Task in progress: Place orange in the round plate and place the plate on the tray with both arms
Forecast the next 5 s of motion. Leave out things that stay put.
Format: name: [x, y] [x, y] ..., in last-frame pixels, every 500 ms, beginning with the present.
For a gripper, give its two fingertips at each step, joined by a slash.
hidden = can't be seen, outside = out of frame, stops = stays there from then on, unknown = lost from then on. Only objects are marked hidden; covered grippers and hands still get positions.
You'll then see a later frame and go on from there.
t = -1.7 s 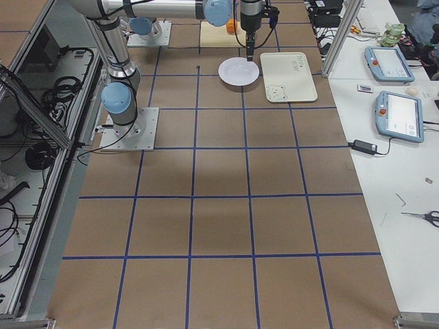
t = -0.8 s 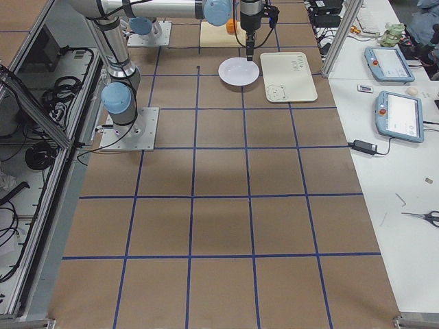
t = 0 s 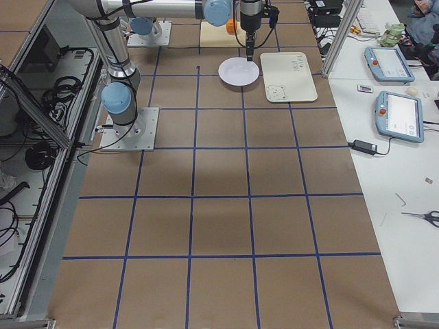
orange: [233, 27] [233, 27] [233, 27] [233, 27] [233, 27] [233, 27] [233, 27] [233, 27] [233, 27] [233, 27] [239, 20]
robot's left gripper: outside/[238, 1] outside/[237, 1] outside/[237, 1] outside outside/[233, 3] [231, 2]/[231, 10] [231, 4]/[231, 12] [233, 10]/[233, 18] [234, 17]/[235, 25] [233, 22]/[233, 28] [237, 16]/[239, 22]

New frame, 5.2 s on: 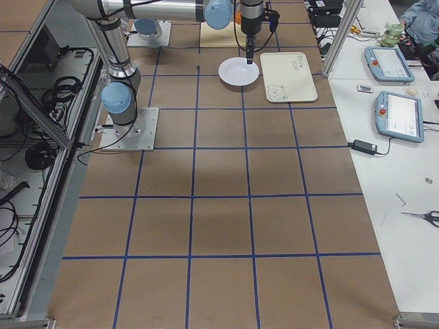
orange: [241, 18] [248, 31] [254, 44] [248, 59] [244, 67] [242, 71] stops
robot's left gripper: [242, 14]/[244, 20] [248, 24]/[252, 28] [254, 41]/[259, 45] [250, 57]/[254, 61] [240, 61]/[245, 66] [247, 47]/[252, 53] [251, 9]/[254, 18] outside outside outside outside
robot's right gripper: [251, 49]/[250, 63] [251, 51]/[250, 65] [251, 53]/[249, 67] [249, 57]/[247, 71] [248, 58]/[246, 73] [248, 60]/[246, 75] [246, 67]/[244, 82] [239, 76]/[237, 92] [242, 77]/[238, 93] [238, 75]/[235, 90] [235, 75]/[232, 89]

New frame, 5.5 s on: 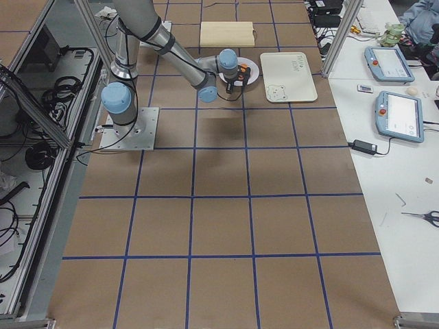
orange: [242, 70] [243, 65] [244, 60] [245, 57] hidden hidden hidden hidden [285, 69] stops
white round plate: [239, 71] [243, 68] [247, 65] [259, 65] [278, 66] [285, 69] [287, 71] stops
robot's right gripper: [235, 77]/[231, 89] [233, 80]/[232, 84] [238, 77]/[238, 78] [251, 72]/[251, 73] [276, 73]/[276, 74] [282, 76]/[281, 77] [287, 71]/[281, 80] [293, 69]/[286, 84] [273, 54]/[270, 69] [251, 36]/[248, 50] [244, 34]/[244, 48]

